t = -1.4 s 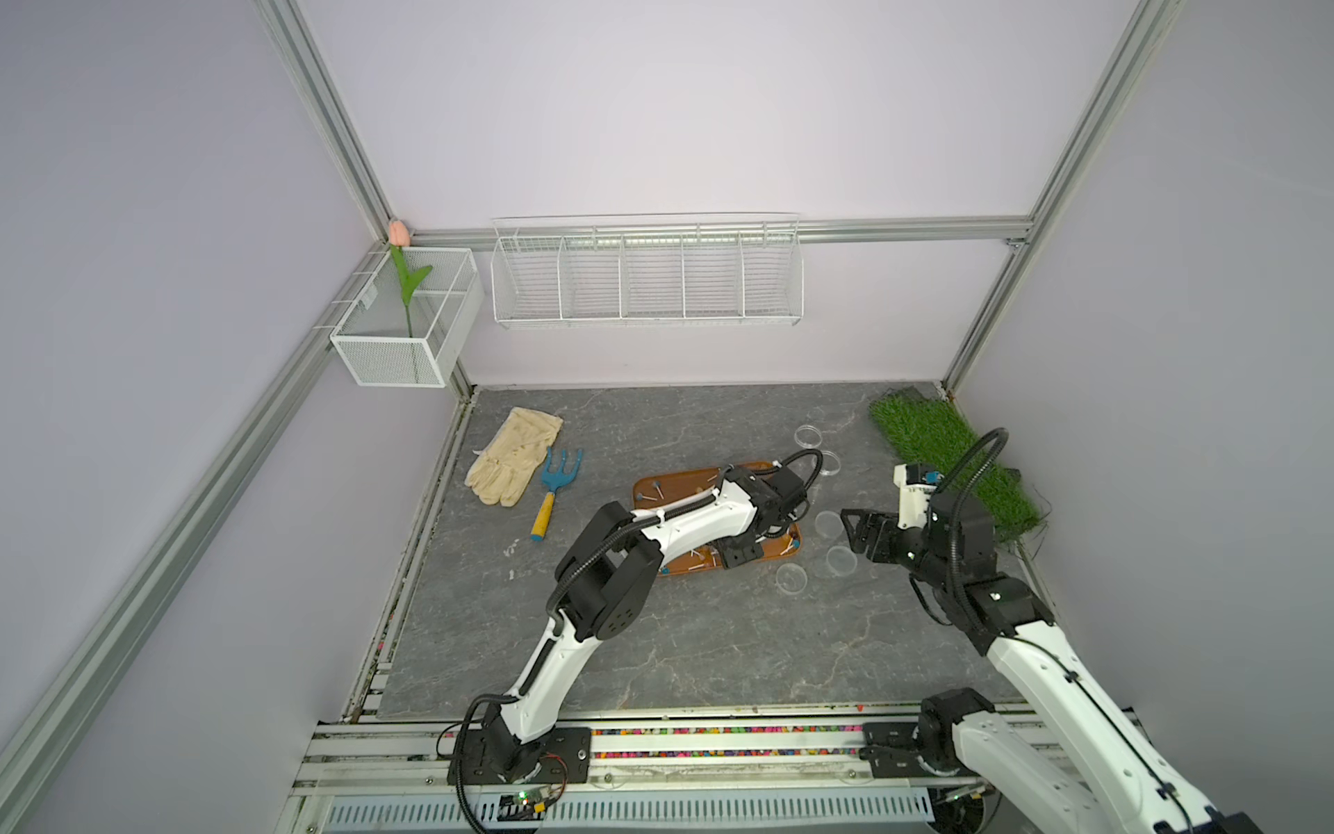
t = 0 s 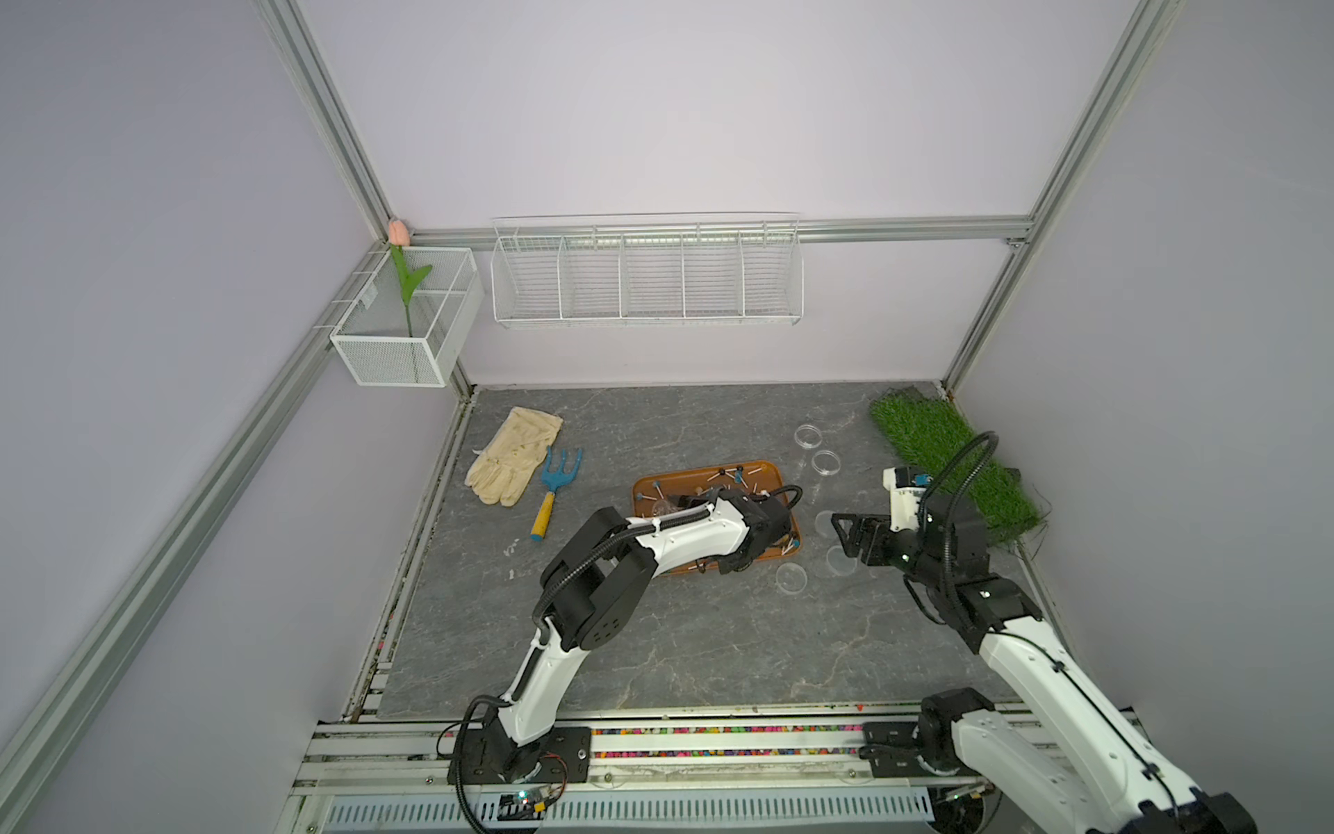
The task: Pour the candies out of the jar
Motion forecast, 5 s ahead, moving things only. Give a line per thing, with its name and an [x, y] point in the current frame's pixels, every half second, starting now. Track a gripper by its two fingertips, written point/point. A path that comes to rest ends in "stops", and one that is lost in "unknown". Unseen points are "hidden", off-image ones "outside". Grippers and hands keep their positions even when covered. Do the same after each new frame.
clear plastic jar: [734, 496] [734, 499] [734, 501] [729, 499] [724, 496] [724, 497] [723, 510] [720, 522] [728, 511] stops
robot's left gripper: [670, 498]/[664, 526] [654, 508]/[645, 535] [661, 505]/[657, 534] [654, 503]/[653, 533] [656, 495]/[650, 523] [648, 506]/[647, 535] [648, 506]/[644, 535] [651, 527]/[664, 554] [664, 526]/[683, 550] [657, 501]/[653, 530] [652, 495]/[648, 523]
robot's right gripper: [833, 517]/[867, 519] [832, 523]/[866, 522] [832, 525]/[867, 524] [832, 534]/[867, 535] [837, 539]/[872, 541] [837, 540]/[871, 541] [836, 542]/[870, 543] [837, 539]/[871, 540] [836, 546]/[869, 548] stops

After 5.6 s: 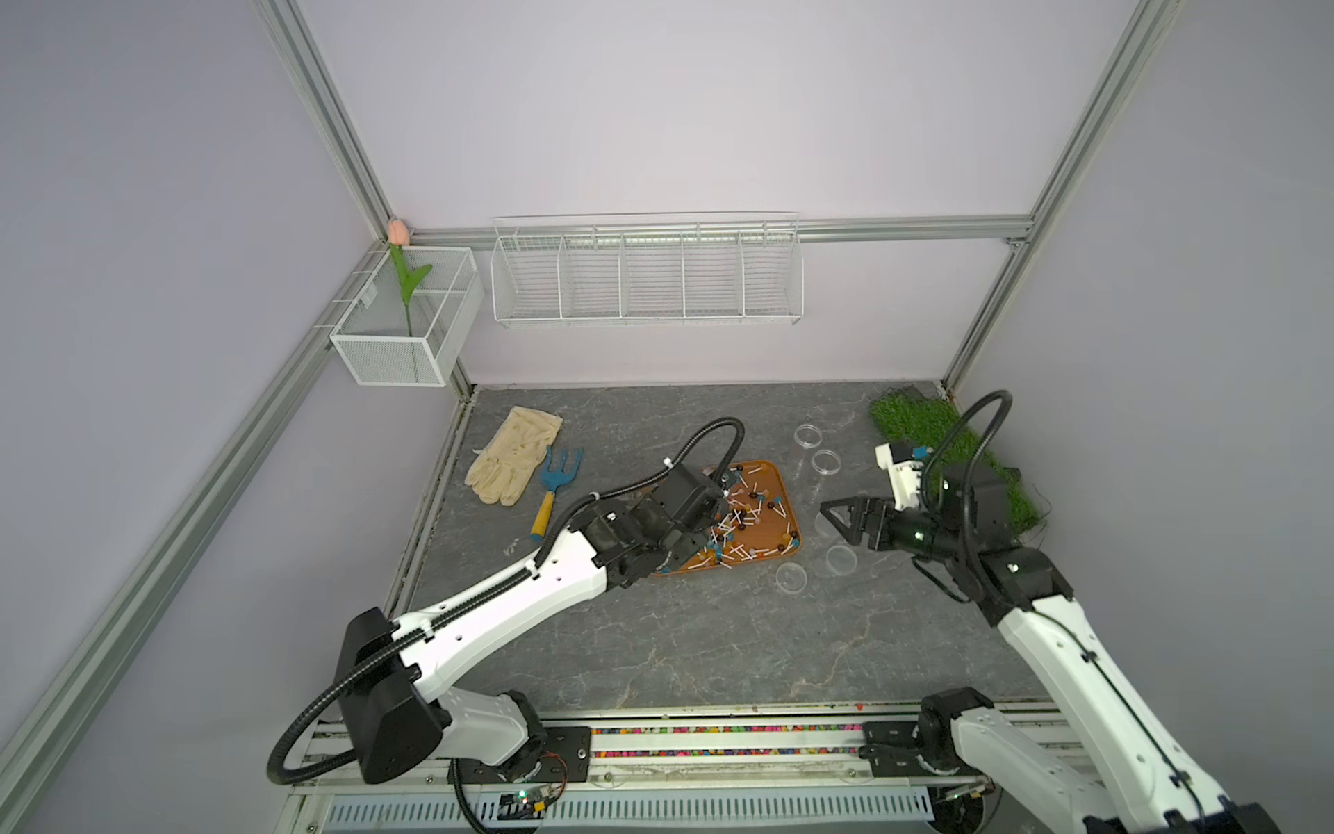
clear plastic jar: [721, 492] [727, 498] [727, 504] [725, 498] [737, 447] [756, 421] [764, 424] stops
robot's left gripper: [668, 503]/[690, 529] [697, 501]/[717, 532] [702, 507]/[721, 539] [703, 495]/[730, 535] [647, 478]/[699, 514] [630, 489]/[686, 515] [619, 493]/[677, 512] [541, 483]/[603, 476] [487, 523]/[541, 507] [485, 504]/[538, 489] [490, 497]/[542, 483]
robot's right gripper: [821, 507]/[848, 507] [759, 484]/[775, 476] [742, 498]/[751, 493] [733, 495]/[734, 494] [754, 435]/[756, 435] [771, 417]/[774, 416] [772, 422]/[788, 415] [773, 393]/[809, 378] [856, 462]/[906, 457] [873, 508]/[919, 511] [875, 493]/[921, 497]

